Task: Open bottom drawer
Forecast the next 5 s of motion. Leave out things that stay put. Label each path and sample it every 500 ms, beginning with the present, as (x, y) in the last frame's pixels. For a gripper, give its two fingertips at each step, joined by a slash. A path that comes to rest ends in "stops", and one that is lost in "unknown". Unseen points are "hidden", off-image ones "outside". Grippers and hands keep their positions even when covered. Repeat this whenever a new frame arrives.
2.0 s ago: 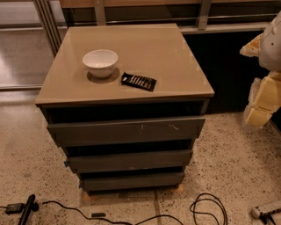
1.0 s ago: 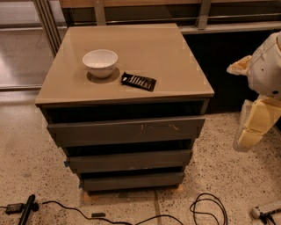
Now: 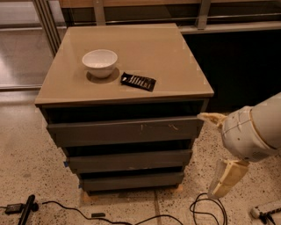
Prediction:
robot gripper with yellow fingers: (198, 116)/(212, 197) (187, 134)/(197, 209) (181, 138)/(189, 209) (177, 139)/(184, 207) (171, 143)/(174, 203) (170, 148)/(171, 204) (167, 154)/(169, 206) (171, 153)/(170, 201) (172, 153)/(171, 199) (171, 154)/(170, 198) (170, 158)/(169, 199)

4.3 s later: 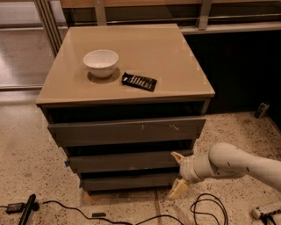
robot gripper with yellow fingers: (171, 153)/(170, 198) (171, 157)/(169, 199) (170, 161)/(168, 200) (168, 164)/(167, 201) (167, 166)/(167, 202) (163, 173)/(164, 210) (162, 174)/(162, 211) (163, 172)/(161, 209) (163, 171)/(160, 208) (163, 169)/(159, 204) (162, 168)/(158, 201)

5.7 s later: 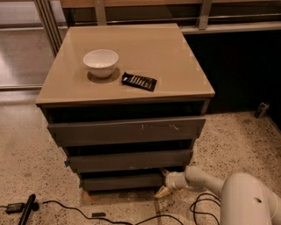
grey bottom drawer: (132, 172) (132, 174) (132, 177) (132, 178) (132, 180) (132, 182) (132, 182) (132, 181) (132, 181) (132, 187) (132, 196)
robot gripper with yellow fingers: (160, 169)/(155, 196) (158, 172)/(154, 190) (156, 176)/(155, 185) (156, 179)/(155, 187) (157, 181)/(155, 189) (157, 183)/(155, 191) (157, 183)/(155, 191) (159, 178)/(155, 195) (159, 177)/(155, 197) (161, 189)/(159, 200) (165, 203)/(163, 211)

